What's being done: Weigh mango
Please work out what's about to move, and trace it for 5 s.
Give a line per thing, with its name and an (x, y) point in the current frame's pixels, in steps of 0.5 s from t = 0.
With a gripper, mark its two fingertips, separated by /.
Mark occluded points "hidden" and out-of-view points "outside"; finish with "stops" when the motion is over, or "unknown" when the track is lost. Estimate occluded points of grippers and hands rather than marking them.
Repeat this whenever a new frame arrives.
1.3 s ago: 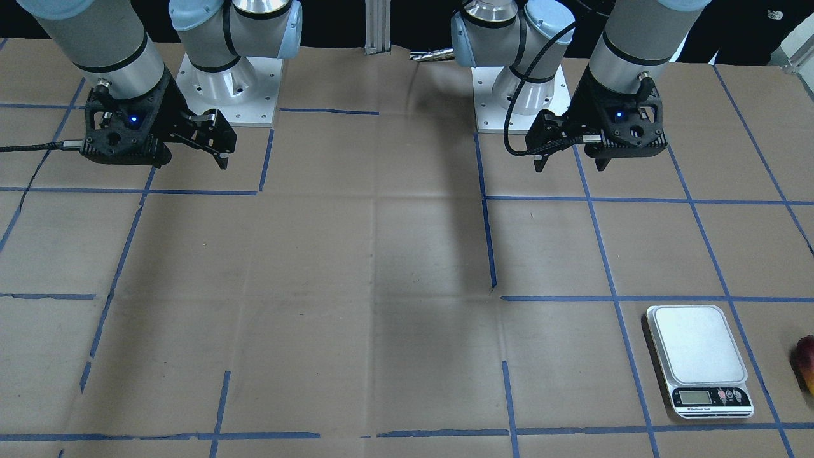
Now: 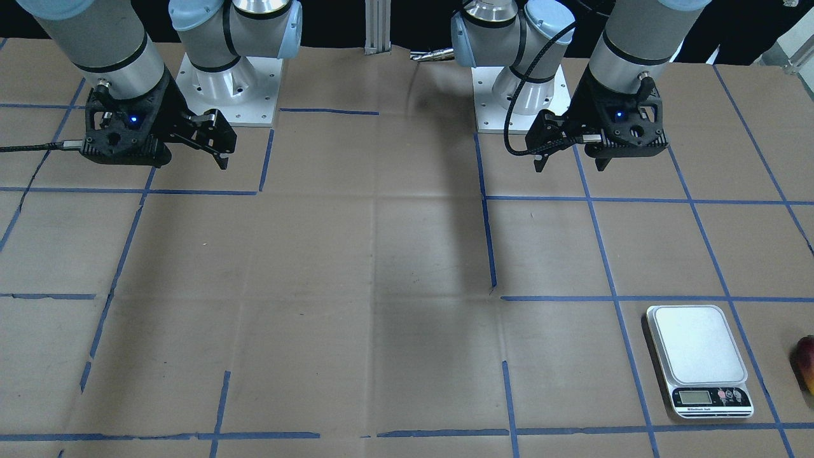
red-yellow mango: (813, 365) (813, 365) (813, 365) (813, 365) (813, 365) (813, 365) (813, 365) (813, 365) (811, 363) (807, 358) (783, 351)
robot's left gripper: (594, 168)/(539, 169) (596, 170)/(540, 171) (599, 172)/(543, 173) (622, 183)/(566, 182) (727, 237)/(672, 236) outside/(780, 300) outside/(812, 340) outside/(805, 358) outside/(796, 370) outside/(796, 358) (754, 343)/(725, 341)

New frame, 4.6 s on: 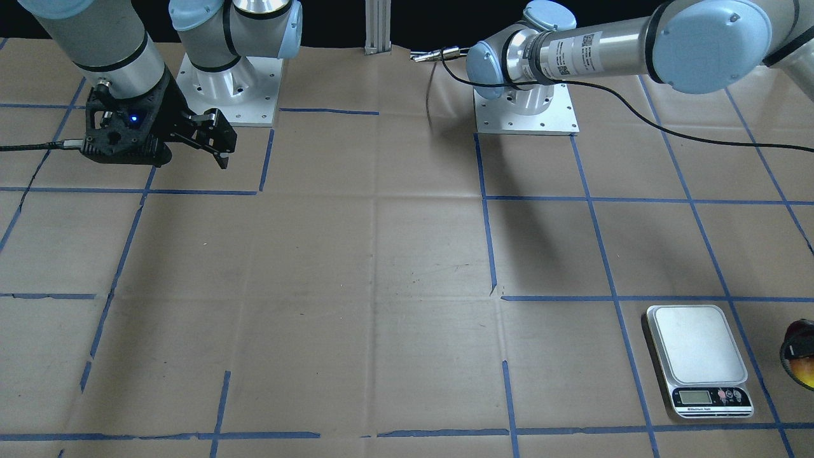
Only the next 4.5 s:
red-yellow mango: (806, 356) (774, 349) (741, 343) (715, 337) stops
robot's left gripper: (809, 357)/(780, 355) (737, 338)/(708, 336) (721, 336)/(692, 334) (723, 339)/(692, 337) (741, 338)/(696, 335) (745, 300)/(693, 300) (637, 213)/(582, 218) (584, 178)/(526, 181) stops

